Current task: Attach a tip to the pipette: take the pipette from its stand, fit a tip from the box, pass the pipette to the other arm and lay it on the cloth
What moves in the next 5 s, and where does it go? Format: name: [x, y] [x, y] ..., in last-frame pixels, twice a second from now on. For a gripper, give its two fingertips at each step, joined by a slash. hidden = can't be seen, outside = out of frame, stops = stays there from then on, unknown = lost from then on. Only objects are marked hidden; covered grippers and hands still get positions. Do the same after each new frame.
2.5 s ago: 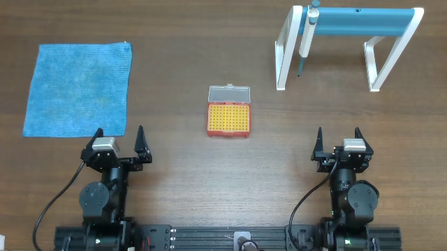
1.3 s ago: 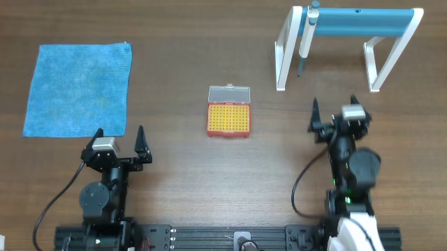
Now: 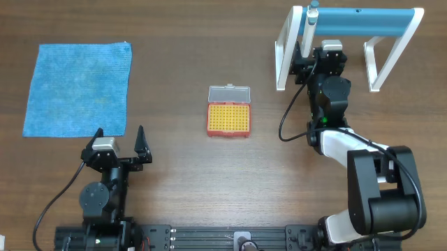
white and blue pipette: [308, 36] [316, 34] [319, 33] [286, 57] [223, 89] [222, 88] [221, 87] stops
robot's right gripper: [299, 41]/[329, 41] [305, 35]/[328, 35] [314, 35]/[318, 35] [277, 53]/[281, 52] [213, 86]/[216, 83] [210, 86]/[213, 83] [211, 84]/[214, 81] [211, 83]/[214, 81] [210, 85]/[213, 83] stops

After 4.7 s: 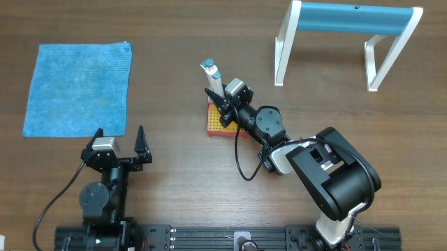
white and blue pipette: [218, 87] [217, 87] [217, 88] [217, 89] [218, 91] [222, 88] [222, 87] [219, 92] [216, 100] [213, 107] [213, 105]
yellow pipette tip: hidden hidden hidden hidden hidden hidden [234, 149] [233, 155] [232, 166] [231, 177] [232, 171]
robot's left gripper: [102, 126]/[139, 124] [102, 126]/[139, 124] [102, 126]/[139, 124] [102, 126]/[139, 124] [102, 126]/[139, 124] [102, 126]/[139, 124] [102, 126]/[139, 124] [112, 120]/[145, 123] [160, 120]/[154, 127] [217, 94]/[213, 103] [219, 91]/[219, 93]
robot's right gripper: [209, 86]/[212, 83] [206, 87]/[209, 84] [207, 86]/[210, 83] [207, 86]/[210, 83] [208, 89]/[211, 86] [209, 86]/[212, 83] [209, 97]/[212, 93] [209, 100]/[212, 98] [205, 121]/[207, 119] [200, 125]/[202, 123] [194, 134]/[207, 123]

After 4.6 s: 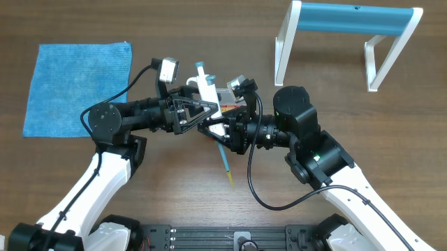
white and blue pipette: [212, 109] [213, 104] [124, 133] [26, 56] [53, 71] [74, 83] [70, 84] stops
yellow pipette tip: [230, 179] [232, 169] [166, 172] [41, 108] hidden hidden hidden [60, 129] stops
robot's left gripper: [221, 93]/[217, 104] [218, 87]/[218, 89] [116, 118]/[117, 114] [23, 37]/[29, 36] [71, 60]/[76, 60] [75, 66]/[80, 66] [43, 54]/[78, 50] outside/[59, 81] [74, 207]/[125, 202] [91, 105]/[142, 120] [115, 123]/[151, 126]
robot's right gripper: [200, 125]/[202, 123] [201, 138]/[215, 129] [296, 108]/[323, 113] [303, 106]/[330, 116] [298, 106]/[324, 117] [298, 104]/[324, 117] [299, 95]/[324, 107] [337, 152]/[383, 156] [336, 170]/[372, 181] stops

